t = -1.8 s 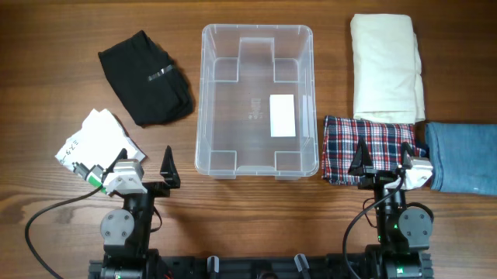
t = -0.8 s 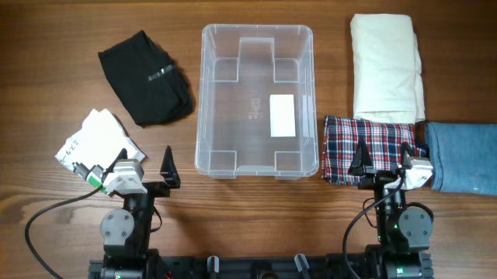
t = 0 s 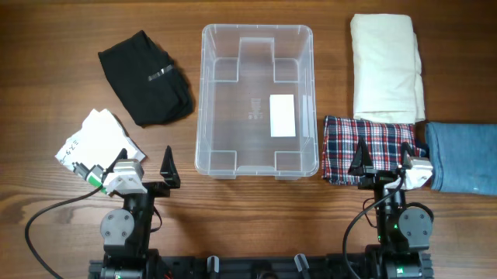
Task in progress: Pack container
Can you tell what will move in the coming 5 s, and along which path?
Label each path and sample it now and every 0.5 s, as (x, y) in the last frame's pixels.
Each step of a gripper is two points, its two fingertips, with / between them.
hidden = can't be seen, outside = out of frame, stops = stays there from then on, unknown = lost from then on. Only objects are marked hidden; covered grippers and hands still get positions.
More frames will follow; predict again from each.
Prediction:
robot's right gripper: (363, 140)/(402, 143) (363, 140)/(402, 143) (363, 140)/(402, 143) (363, 140)/(402, 143) (363, 140)/(402, 143) (363, 140)/(402, 143) (350, 143)/(385, 143) (371, 73)/(411, 81) (464, 41)/outside (428, 65)/(461, 75) (394, 74)/(424, 79)

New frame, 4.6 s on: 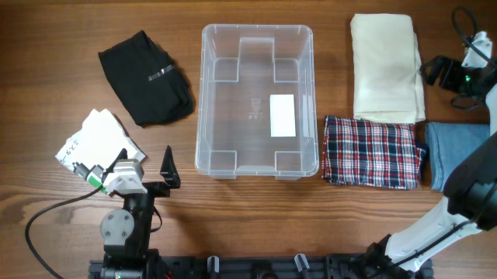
folded cream cloth: (388, 68) (388, 68) (389, 68) (397, 64) (385, 50) (313, 60) (268, 82) (255, 101) (255, 105) (257, 110) (259, 112)
robot's right gripper: (423, 67)/(454, 76) (392, 74)/(424, 79) (397, 77)/(416, 81) (411, 71)/(413, 71) (421, 31)/(423, 32) (311, 42)/(313, 42) (255, 72)/(258, 73) (248, 84)/(251, 85) (248, 87)/(250, 87) (241, 93)/(262, 96) (261, 100)/(282, 99)

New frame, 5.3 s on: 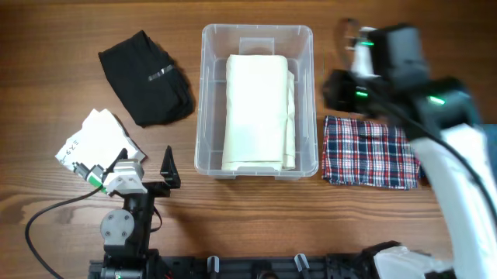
folded plaid cloth: (372, 152) (372, 152) (372, 152) (372, 152) (371, 151) (370, 150) (368, 150) (373, 145) (391, 134) stops
robot's right gripper: (330, 89)/(356, 93) (428, 122)/(460, 147) (394, 145)/(423, 169) (394, 148)/(422, 172) (388, 146)/(415, 168) (387, 146)/(414, 167) (386, 151)/(401, 163) (380, 162)/(382, 164) (414, 126)/(417, 128) stops

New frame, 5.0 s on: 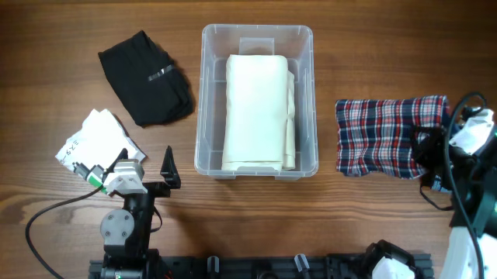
folded plaid cloth: (394, 136) (369, 84) (261, 44) (254, 52) (255, 65) (259, 70) (261, 70) stops
robot's right gripper: (414, 129)/(418, 132) (413, 74)/(418, 74) (287, 28)/(291, 29) (270, 38)/(274, 41) (274, 53)/(279, 56) (270, 58)/(304, 60) (281, 38)/(300, 35) (279, 59)/(280, 58) (283, 55)/(283, 55) (293, 57)/(294, 57) (291, 75)/(292, 75)

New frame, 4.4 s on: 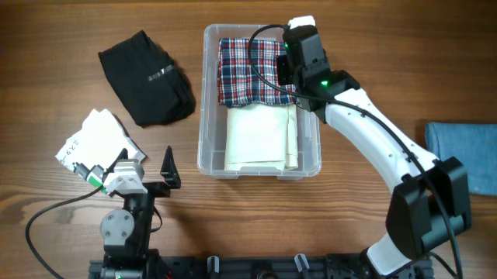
folded blue jeans: (468, 157) (468, 157) (468, 157) (468, 157) (468, 157) (468, 157) (468, 157) (468, 157) (442, 142) (390, 118) (363, 112)
robot's right gripper: (293, 54)/(293, 54) (293, 76)/(293, 76) (332, 71)/(336, 71) (456, 118)/(474, 132) (435, 128)/(463, 149) (466, 136)/(466, 137) (456, 158)/(456, 158) (468, 150)/(468, 150) (448, 143)/(448, 143) (356, 109)/(356, 109) (347, 109)/(347, 109)

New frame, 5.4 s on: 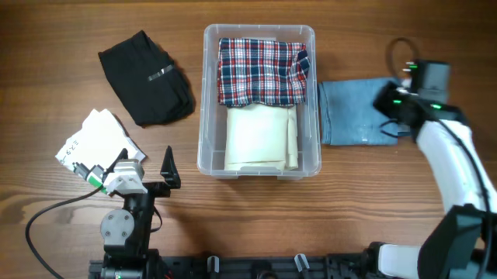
folded blue jeans: (363, 112) (363, 112) (355, 110) (350, 109) (346, 107) (346, 98) (364, 73) (332, 79) (280, 93) (246, 100) (242, 114)
robot's right gripper: (385, 98)/(392, 103) (416, 101)/(441, 126) (387, 112)/(405, 129) (380, 111)/(399, 126) (370, 114)/(381, 120) (371, 106)/(372, 107) (392, 81)/(393, 82) (375, 92)/(376, 92) (312, 105)/(314, 105) (267, 104)/(269, 105) (264, 114)/(266, 115)

